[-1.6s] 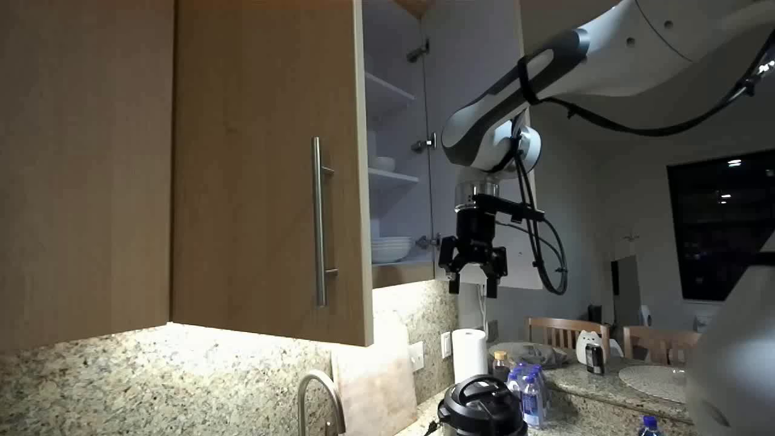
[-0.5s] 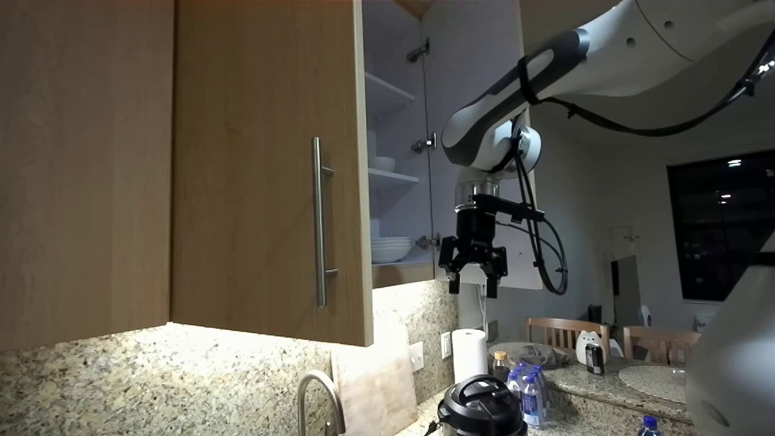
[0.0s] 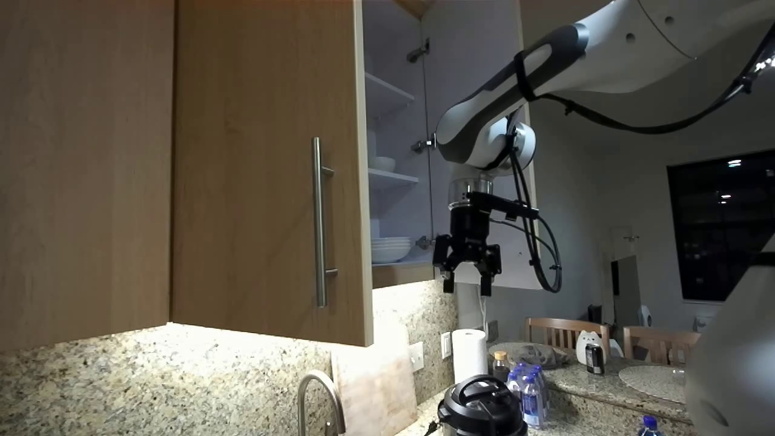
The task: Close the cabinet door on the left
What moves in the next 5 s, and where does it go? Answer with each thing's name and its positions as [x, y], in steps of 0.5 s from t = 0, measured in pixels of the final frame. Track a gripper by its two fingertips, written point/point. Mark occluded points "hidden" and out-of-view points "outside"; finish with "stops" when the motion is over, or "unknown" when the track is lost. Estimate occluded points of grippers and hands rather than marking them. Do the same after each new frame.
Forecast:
gripper: [486, 296]/[451, 294] [483, 281]/[448, 281] [488, 257]/[458, 258] [488, 223]/[475, 225] [478, 185]/[474, 186] [460, 167]/[457, 167] [449, 167]/[446, 167] [439, 152]/[435, 153] [423, 137]/[420, 138] [397, 135]/[394, 136] [370, 133]/[367, 135]

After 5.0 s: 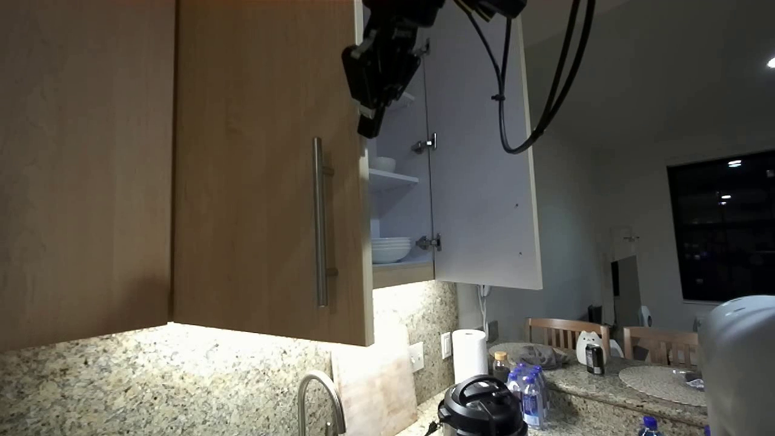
wooden cabinet door with metal handle: [271, 167] [271, 167] [271, 167] [275, 166] [281, 164] [284, 161] [280, 158] [273, 157] [267, 155] [263, 155] [260, 155]
gripper: [370, 133]/[367, 135] [362, 130]/[359, 132] [342, 116]/[339, 117] [343, 119]/[340, 120] [366, 126]/[363, 127] [379, 140]/[377, 140] [362, 160]/[360, 160] [350, 169]/[348, 169] [344, 172]/[342, 171] [343, 181]/[341, 181] [342, 187]/[339, 187]

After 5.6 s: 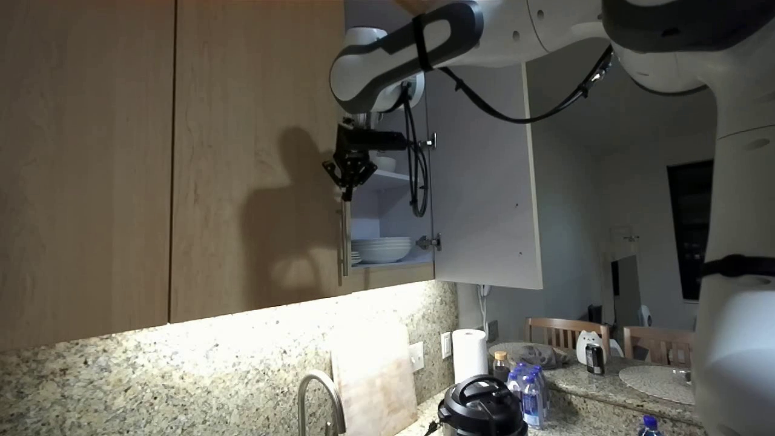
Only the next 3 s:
gripper: [349, 199]/[346, 199] [386, 220]/[384, 220] [429, 274]/[427, 274] [452, 299]/[449, 299] [467, 294]/[451, 298] [486, 283]/[463, 292] [495, 280]/[475, 290]

